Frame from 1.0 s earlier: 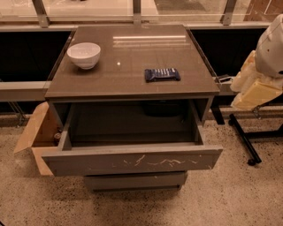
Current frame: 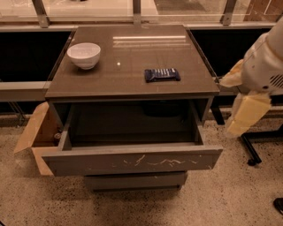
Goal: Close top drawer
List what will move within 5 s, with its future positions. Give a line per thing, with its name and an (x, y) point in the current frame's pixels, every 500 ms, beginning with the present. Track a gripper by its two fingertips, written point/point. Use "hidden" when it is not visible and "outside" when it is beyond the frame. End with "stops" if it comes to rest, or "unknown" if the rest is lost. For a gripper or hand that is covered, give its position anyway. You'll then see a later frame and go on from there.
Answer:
grey scratched drawer: (132, 138) (132, 138) (132, 138) (132, 138) (132, 138) (132, 137) (132, 134) (132, 132) (132, 128) stops
robot gripper: (220, 83)/(229, 135) (196, 100)/(210, 166) (179, 118)/(197, 182) (169, 135)/(186, 190) (163, 161)/(172, 191) (161, 178)/(163, 190) (161, 165)/(166, 193) (161, 155)/(168, 196) (161, 149)/(170, 201) (164, 146)/(168, 179) (167, 144)/(168, 152)

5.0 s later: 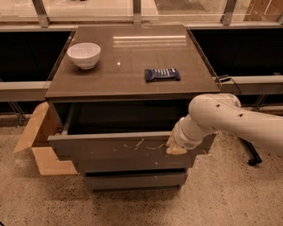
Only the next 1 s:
grey scratched drawer: (132, 126) (132, 121) (131, 115)
robot gripper: (167, 144)/(168, 152) (171, 136)/(172, 148) (175, 122)/(176, 154)

